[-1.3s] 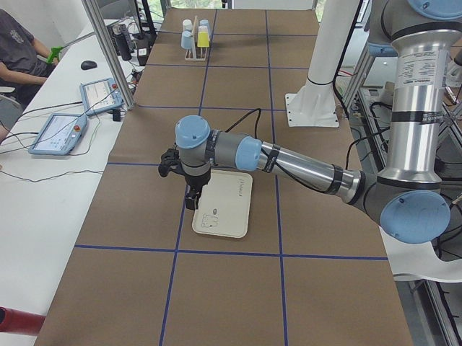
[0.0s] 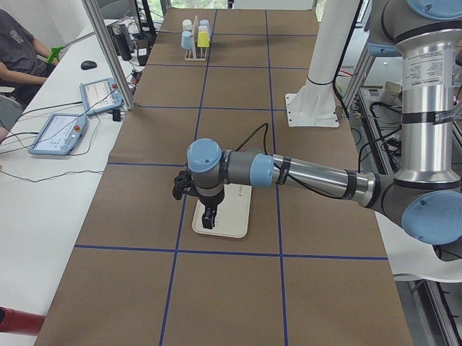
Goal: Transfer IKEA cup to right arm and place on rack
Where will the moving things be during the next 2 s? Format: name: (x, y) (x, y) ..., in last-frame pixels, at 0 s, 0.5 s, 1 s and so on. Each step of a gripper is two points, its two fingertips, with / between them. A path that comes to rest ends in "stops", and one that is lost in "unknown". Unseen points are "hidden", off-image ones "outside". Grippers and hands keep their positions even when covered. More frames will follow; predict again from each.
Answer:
robot's left gripper: (211, 225)/(218, 201) (213, 226)/(219, 202) (212, 227)/(218, 203) (207, 239)/(214, 215) (202, 241)/(209, 216)

